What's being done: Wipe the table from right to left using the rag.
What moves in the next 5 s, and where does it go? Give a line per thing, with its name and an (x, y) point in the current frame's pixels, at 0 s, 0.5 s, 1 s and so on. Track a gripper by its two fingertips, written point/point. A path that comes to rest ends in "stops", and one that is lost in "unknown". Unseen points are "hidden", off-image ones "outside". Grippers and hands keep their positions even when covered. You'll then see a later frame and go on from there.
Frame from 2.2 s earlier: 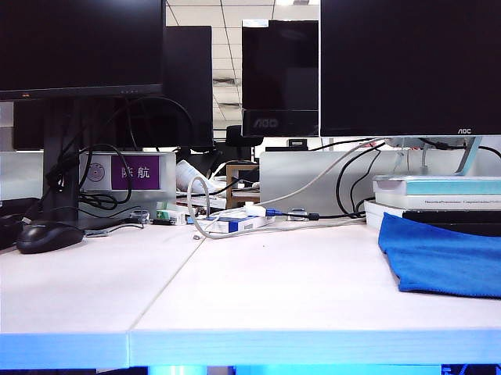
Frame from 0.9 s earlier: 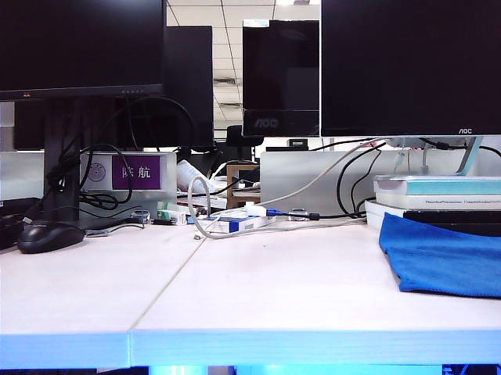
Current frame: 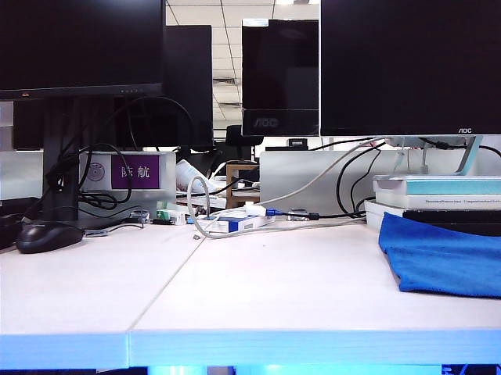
blue rag: (458, 258) (458, 258) (458, 258) (460, 258) (466, 259) (486, 231) (499, 225) (497, 246) (494, 245) (494, 246) (496, 253)
right gripper: outside (487, 102)/(499, 98) (491, 172)/(499, 168) outside outside outside outside outside outside outside outside

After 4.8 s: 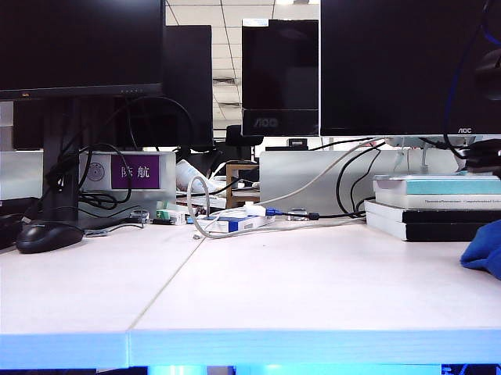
blue rag: (493, 252) (499, 255) hidden (489, 267) (471, 274) (443, 280) (401, 286) (344, 286) (243, 285) (182, 283) (95, 288)
right gripper: outside outside outside (499, 259)/(499, 259) (463, 263)/(472, 263) (421, 266)/(430, 266) (358, 267)/(367, 267) (303, 266)/(312, 266) (212, 266)/(221, 266) (157, 267)/(166, 267) (72, 272)/(81, 273)

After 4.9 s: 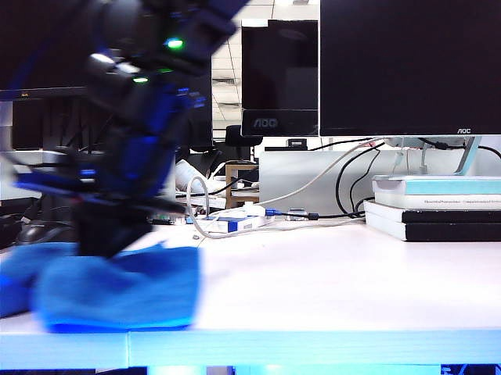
blue rag: (103, 288) (59, 289) (32, 290) (13, 291) (4, 291) (4, 291) (8, 292) (33, 289) (57, 286) (63, 285) (63, 285)
right gripper: (82, 272)/(92, 273) (28, 275)/(38, 275) (2, 277)/(7, 278) outside outside outside outside outside (16, 257)/(60, 260) stops

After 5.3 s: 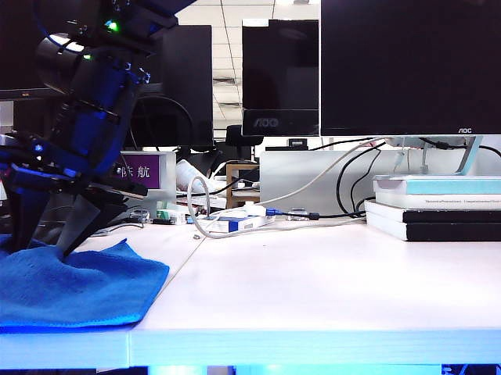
blue rag: (63, 285) (62, 285) (64, 286) (82, 286) (79, 281) (68, 276) (57, 270) stops
right gripper: (17, 257)/(60, 260) (10, 254)/(54, 258) (11, 258)/(55, 261) (26, 251)/(69, 252) (30, 190)/(68, 197) outside outside outside outside outside outside
left gripper: outside outside outside (0, 270)/(8, 266) (0, 270)/(10, 266) (0, 258)/(11, 253) (0, 230)/(14, 221) (0, 166)/(26, 153) (0, 111)/(18, 98) outside outside

